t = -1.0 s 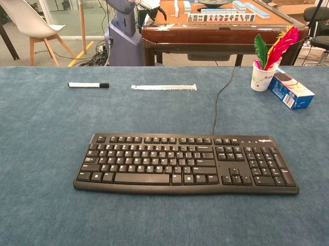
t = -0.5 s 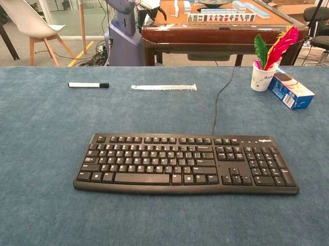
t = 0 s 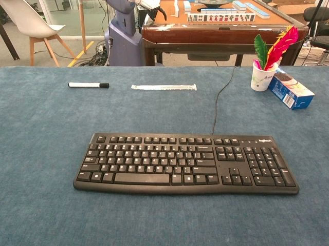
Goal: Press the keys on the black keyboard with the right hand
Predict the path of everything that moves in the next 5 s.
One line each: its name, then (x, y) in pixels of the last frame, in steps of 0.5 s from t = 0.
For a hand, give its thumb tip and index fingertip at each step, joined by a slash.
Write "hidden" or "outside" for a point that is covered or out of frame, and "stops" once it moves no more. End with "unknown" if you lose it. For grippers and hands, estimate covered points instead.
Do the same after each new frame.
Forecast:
right robot hand: outside (281, 88)/(276, 105) (250, 103)/(242, 116) (238, 114)/(229, 126) (229, 123)/(222, 134) (219, 133)/(211, 142) (215, 137)/(208, 147) (214, 139)/(207, 148) (218, 120)/(209, 130) (261, 92)/(250, 101) outside

